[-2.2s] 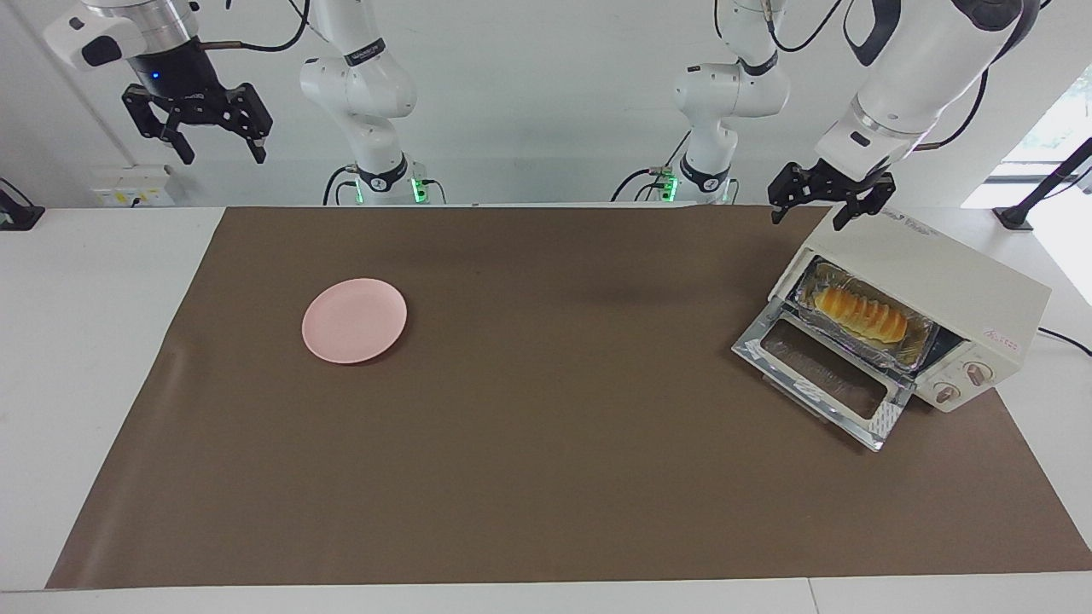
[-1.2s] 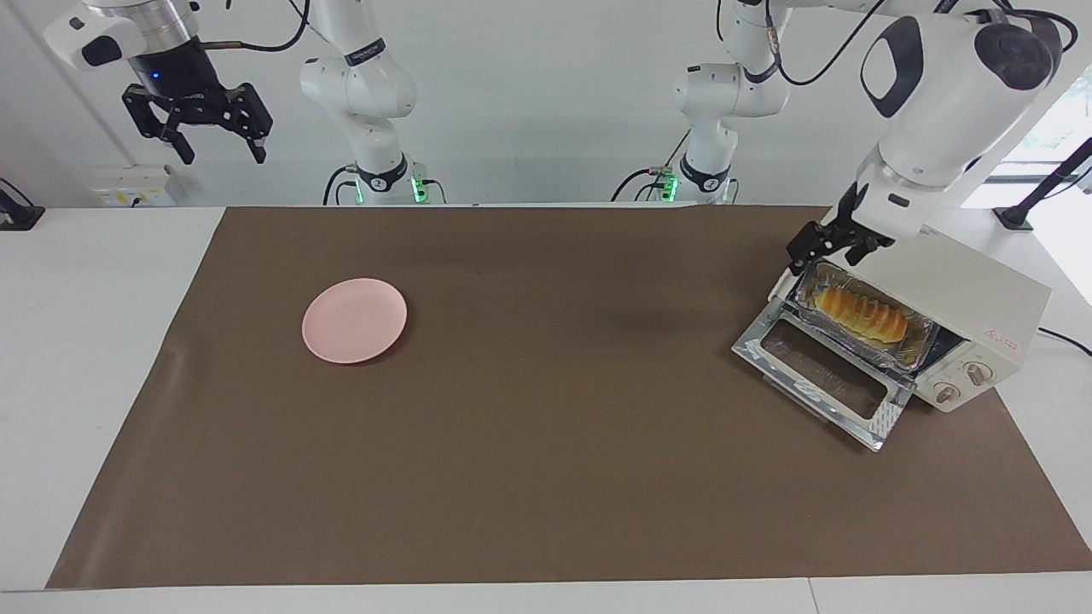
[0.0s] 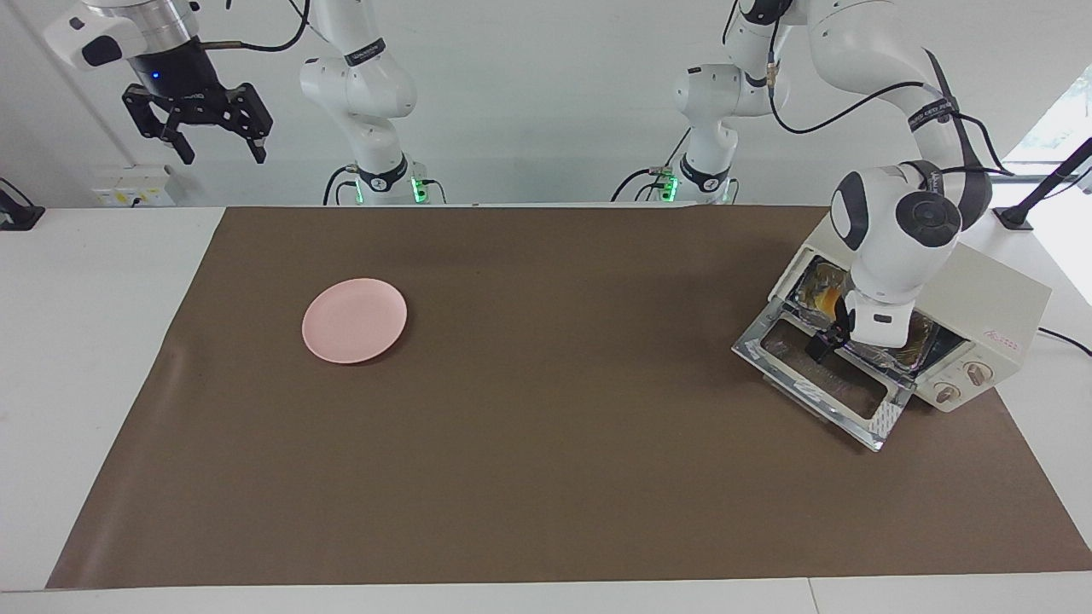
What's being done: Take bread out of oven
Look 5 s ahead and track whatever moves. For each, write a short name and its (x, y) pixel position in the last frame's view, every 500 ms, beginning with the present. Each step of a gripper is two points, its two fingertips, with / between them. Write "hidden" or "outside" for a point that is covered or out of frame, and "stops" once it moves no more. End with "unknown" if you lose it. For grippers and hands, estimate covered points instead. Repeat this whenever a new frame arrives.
yellow ridged bread loaf: (862, 314) (860, 318) (835, 345) (728, 351) (599, 340) (562, 348) stops
aluminium foil tray: (860, 319) (858, 323) (831, 343) (725, 343) (599, 333) (557, 342) stops
robot's left gripper: (820, 361)/(859, 336) (820, 359)/(841, 345) (819, 354)/(820, 353) (683, 357)/(685, 357) (532, 336)/(533, 336) (519, 345)/(524, 345) (535, 349)/(580, 343) (765, 297)/(818, 283) (799, 233)/(850, 224) (803, 221)/(856, 215) (796, 219)/(849, 215)
robot's right gripper: (192, 159)/(259, 159) (192, 159)/(259, 159) (192, 159)/(259, 159) (190, 155)/(257, 154) (196, 154)/(264, 154) (203, 153)/(271, 152) (224, 173)/(290, 170) (347, 257)/(406, 254) (449, 315)/(501, 311) (488, 353)/(537, 350) (492, 359)/(537, 356)

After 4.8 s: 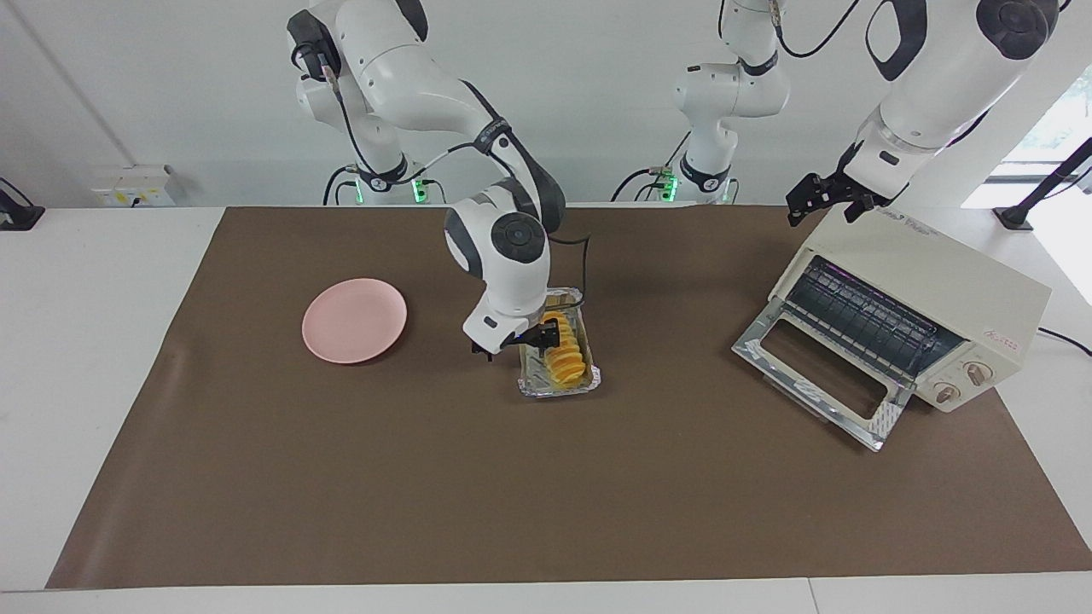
yellow ridged bread loaf: (560, 348) (560, 348) (557, 349) (492, 373) (371, 408) (357, 419) stops
aluminium foil tray: (556, 345) (556, 345) (553, 346) (487, 371) (358, 401) (344, 415) stops
robot's right gripper: (491, 358)/(538, 355) (501, 360)/(527, 358) (516, 361)/(517, 361) (458, 373)/(459, 373) (315, 413)/(316, 413) (301, 432)/(302, 431) (307, 438)/(315, 436) (273, 429)/(325, 417) (316, 426)/(373, 418) (323, 436)/(379, 429) (320, 437)/(374, 435)

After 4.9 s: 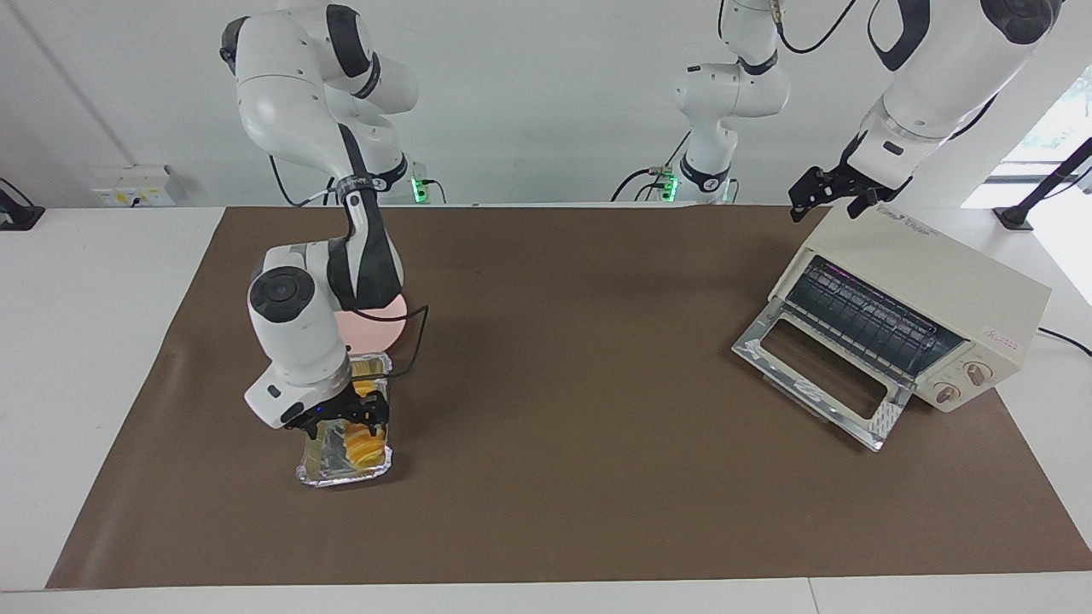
yellow ridged bread loaf: (362, 421) (362, 421) (362, 423) (349, 395) (345, 321) (363, 309) (360, 321) stops
robot's right gripper: (316, 435)/(371, 433) (328, 437)/(379, 437) (350, 439)/(364, 440) (336, 412)/(341, 412) (342, 325)/(347, 325) (360, 316)/(365, 316) (355, 333)/(359, 333) (345, 330)/(370, 330) (314, 304)/(365, 306) (262, 266)/(325, 260) (229, 207)/(295, 201)

